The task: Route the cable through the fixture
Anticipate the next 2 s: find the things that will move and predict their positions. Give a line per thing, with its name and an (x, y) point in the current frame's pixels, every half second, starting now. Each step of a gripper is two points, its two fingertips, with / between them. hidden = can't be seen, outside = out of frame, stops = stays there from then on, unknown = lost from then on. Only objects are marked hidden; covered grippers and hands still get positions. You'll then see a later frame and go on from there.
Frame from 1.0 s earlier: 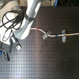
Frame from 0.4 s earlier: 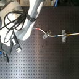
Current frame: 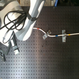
white cable with colored bands: (47, 34) (48, 35) (48, 35) stops
robot's right gripper: (17, 32)/(17, 31) (18, 34)/(19, 34) (20, 34)/(20, 34) (18, 30)/(18, 30) (20, 31)/(20, 30)

